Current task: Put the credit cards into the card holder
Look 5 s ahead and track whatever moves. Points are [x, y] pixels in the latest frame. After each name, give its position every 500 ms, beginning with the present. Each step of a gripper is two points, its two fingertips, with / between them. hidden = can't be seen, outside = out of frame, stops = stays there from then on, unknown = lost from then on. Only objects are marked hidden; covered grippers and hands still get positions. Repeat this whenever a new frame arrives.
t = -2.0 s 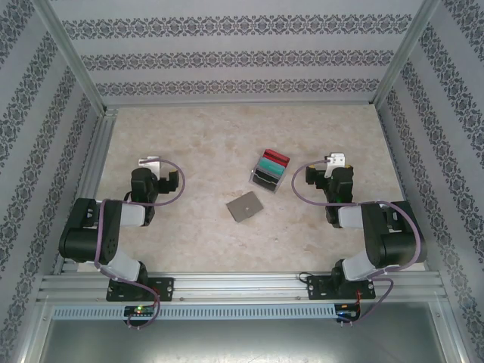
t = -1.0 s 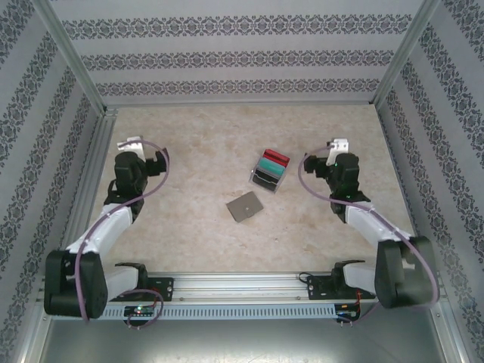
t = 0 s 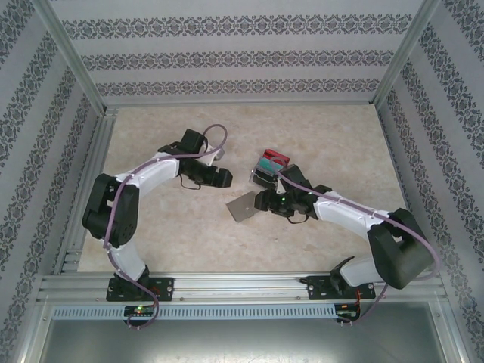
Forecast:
robot's left gripper: [216, 183]/[231, 185] [227, 196]/[240, 197] [231, 203]/[242, 204] [232, 218]/[237, 218] [237, 216]/[238, 216] [233, 214]/[241, 213] [237, 214]/[245, 213] [241, 215]/[244, 215] [245, 211]/[246, 210] stops
robot's right gripper: [257, 205]/[269, 209] [256, 204]/[266, 207] [254, 206]/[263, 210] [252, 206]/[261, 210] [252, 206]/[261, 210] [257, 207]/[265, 210] [258, 211]/[261, 212] stops

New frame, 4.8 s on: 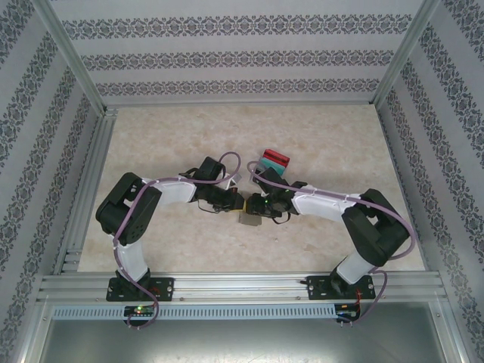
robot's left gripper: [245, 210]/[246, 209] [244, 209]/[245, 209] [245, 211]/[246, 211] [239, 213]/[246, 212] [230, 204]/[242, 204] [228, 199]/[245, 203] [232, 188]/[255, 189] [232, 190]/[255, 189] [228, 190]/[251, 188] [224, 189]/[246, 184] [225, 188]/[247, 183]
robot's right gripper: [250, 211]/[259, 212] [257, 209]/[258, 209] [273, 209]/[279, 210] [270, 216]/[276, 216] [272, 215]/[279, 215] [279, 196]/[287, 198] [282, 148]/[296, 154] [273, 153]/[286, 159] [266, 168]/[279, 173] [273, 162]/[290, 162] [270, 167]/[285, 165]

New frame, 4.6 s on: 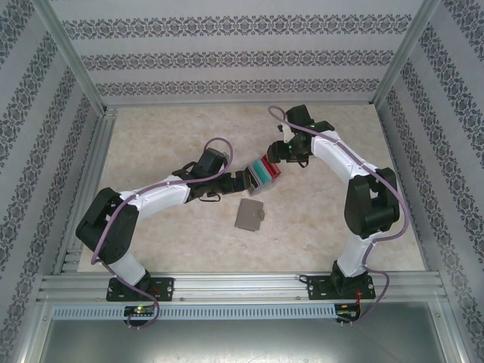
red credit card: [272, 165] [273, 165] [273, 165] [274, 166] [274, 166] [274, 165] [274, 164] [274, 164] [272, 161] [268, 156] [265, 151]
robot's left gripper: [224, 188]/[247, 184] [225, 188]/[248, 183] [226, 188]/[248, 183] [226, 188]/[248, 183] [226, 188]/[248, 183] [226, 189]/[248, 184] [226, 190]/[248, 185] [226, 190]/[249, 185] [226, 190]/[248, 185] [229, 186]/[245, 175] [244, 159]/[255, 146]
robot's right gripper: [272, 160]/[288, 159] [270, 167]/[286, 165] [271, 167]/[286, 163] [273, 166]/[287, 162] [274, 165]/[287, 162] [276, 164]/[285, 161] [277, 163]/[283, 161] [277, 161]/[281, 160] [275, 159]/[275, 159] [277, 158]/[277, 158] [273, 152]/[273, 152]

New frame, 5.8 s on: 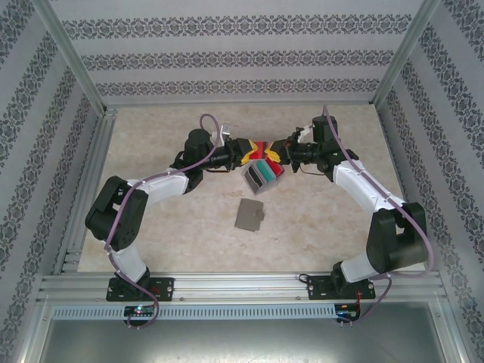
red credit card: [258, 150] [259, 146] [260, 141] [266, 158] [261, 200] [268, 213] [275, 215] [276, 215] [278, 215] [278, 215] [282, 214]
robot's left gripper: [256, 152]/[257, 148] [257, 146]/[257, 146] [258, 142]/[258, 142] [246, 160]/[253, 151] [215, 177]/[229, 171] [220, 183]/[236, 179] [233, 202]/[256, 207] [237, 210]/[263, 219] [240, 209]/[265, 218] [236, 207]/[261, 216] [233, 206]/[240, 208]
robot's right gripper: [266, 153]/[266, 153] [265, 147]/[266, 150] [264, 142]/[264, 144] [272, 152]/[272, 152] [263, 206]/[263, 206] [273, 213]/[273, 213] [277, 214]/[277, 214] [281, 215]/[281, 215] stops

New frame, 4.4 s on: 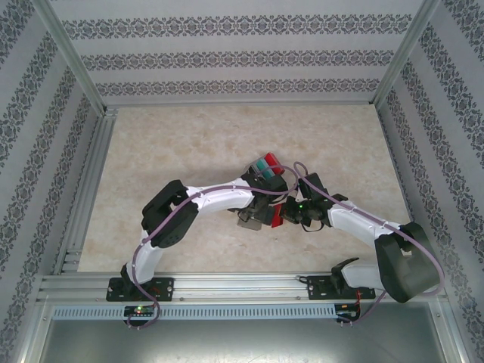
grey card holder wallet: [251, 214] [249, 213] [248, 211] [255, 210] [260, 209] [261, 210] [264, 211] [266, 212] [267, 213] stops
red credit card: [278, 215] [281, 214] [284, 213] [282, 208] [280, 208] [277, 209] [270, 206] [273, 206] [278, 205] [284, 205] [286, 206]
robot's left gripper: [238, 209]/[262, 219] [231, 203]/[246, 208] [235, 209]/[236, 209] [246, 210]/[246, 210] [247, 210]/[248, 209] [248, 210]/[248, 210] [250, 214]/[250, 213] [250, 215]/[251, 214] [255, 207]/[256, 207] [253, 213]/[254, 213] [253, 216]/[254, 216]
robot's right gripper: [282, 215]/[282, 215] [284, 215]/[284, 215] [287, 214]/[287, 214] [285, 204]/[285, 204] [283, 209]/[283, 209] [280, 209]/[280, 209] [270, 207]/[270, 207] [278, 202]/[278, 202] [285, 198]/[285, 198] [290, 200]/[290, 200] [290, 207]/[290, 207]

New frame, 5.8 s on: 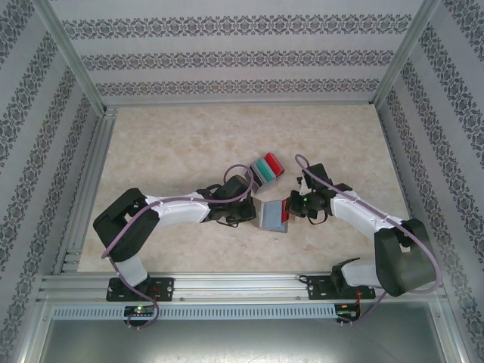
red credit card: [285, 210] [287, 208] [287, 207] [284, 210] [278, 209] [265, 207] [263, 210] [264, 211] [268, 212] [268, 214] [268, 216]
robot's left gripper: [253, 216]/[254, 216] [253, 217]/[254, 216] [253, 217]/[254, 216] [253, 217]/[254, 216] [254, 217]/[255, 216] [253, 218]/[255, 218] [240, 220]/[251, 215] [249, 206]/[251, 206] [253, 215]/[253, 215] stops
robot's right gripper: [287, 211]/[287, 211] [290, 208]/[290, 208] [290, 207]/[290, 207] [286, 210]/[286, 210] [279, 209]/[279, 209] [266, 206]/[266, 206] [266, 211]/[266, 211] [267, 211]/[267, 211] [273, 210]/[273, 210] [270, 217]/[270, 217] [271, 218]/[271, 218]

